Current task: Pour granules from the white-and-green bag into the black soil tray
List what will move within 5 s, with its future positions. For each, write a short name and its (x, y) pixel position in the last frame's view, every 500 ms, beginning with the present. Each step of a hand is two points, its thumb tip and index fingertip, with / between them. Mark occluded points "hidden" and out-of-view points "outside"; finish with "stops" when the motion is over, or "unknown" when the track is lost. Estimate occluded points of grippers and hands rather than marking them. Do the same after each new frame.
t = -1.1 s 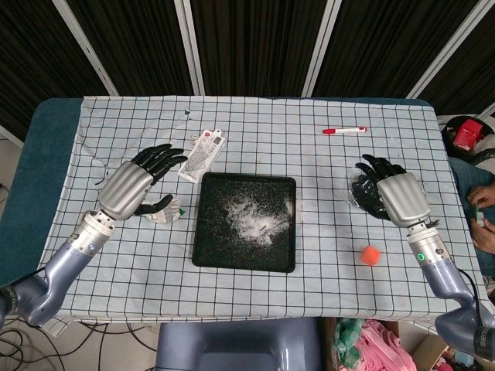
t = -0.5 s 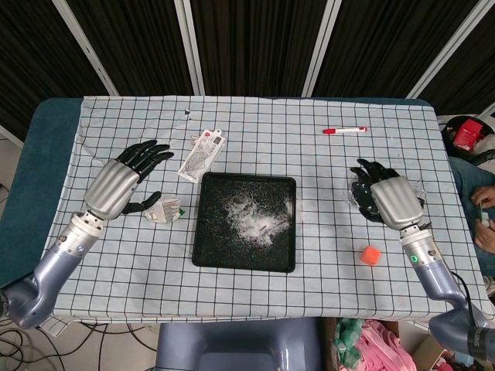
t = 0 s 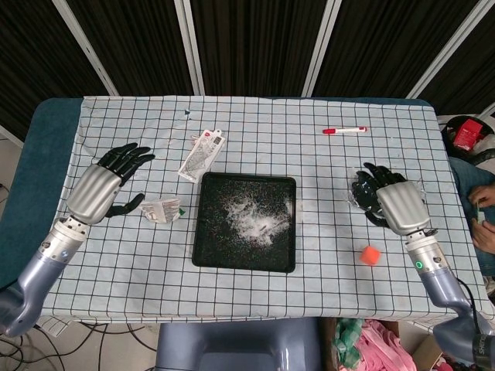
white-and-green granule bag: (162, 210) (162, 210) (162, 210) (162, 210) (163, 210) (165, 208) (168, 205) (168, 198) (176, 192) (193, 184) (205, 184)
left robot hand: (144, 195)/(155, 156) (100, 222)/(102, 181) (105, 234)/(102, 191) (139, 231)/(139, 190) (162, 227)/(164, 189) (169, 222)/(172, 190) (172, 215)/(175, 192) (172, 208)/(174, 187) (175, 202)/(177, 178) (187, 196)/(190, 169) (197, 194)/(207, 167)
right robot hand: (366, 213)/(357, 172) (391, 248)/(389, 208) (402, 264)/(407, 223) (405, 263)/(411, 223) (404, 263)/(410, 223) (404, 262)/(411, 223) (405, 262)/(413, 223) (405, 262)/(415, 222) (407, 261)/(417, 221) stops
human hand on the right: (483, 221)/(473, 220) (486, 222)/(478, 221) (486, 237)/(483, 238) (478, 257)/(481, 263) (478, 257)/(480, 263) (478, 256)/(480, 262) (478, 254)/(480, 260) (476, 252)/(479, 259) (475, 247)/(478, 256) stops

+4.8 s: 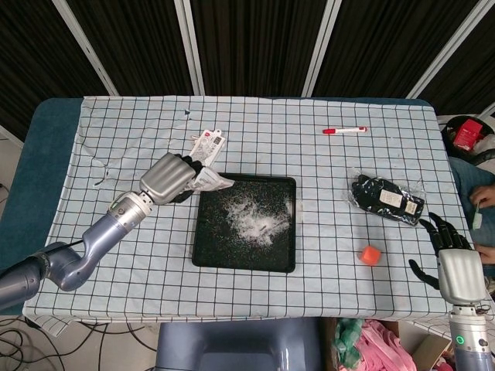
white-and-green granule bag: (201, 180) (211, 188) (214, 191) (213, 182) (199, 177) (166, 191) (168, 201) (179, 203) (178, 206) (177, 210) (177, 213)
left robot hand: (193, 191)/(202, 165) (202, 197)/(214, 171) (207, 197)/(218, 174) (209, 191)/(208, 165) (199, 188)/(189, 162) (170, 201)/(162, 180) (173, 210)/(166, 190) (183, 211)/(176, 191) (183, 214)/(183, 189) (178, 221)/(181, 189) (159, 227)/(161, 189)

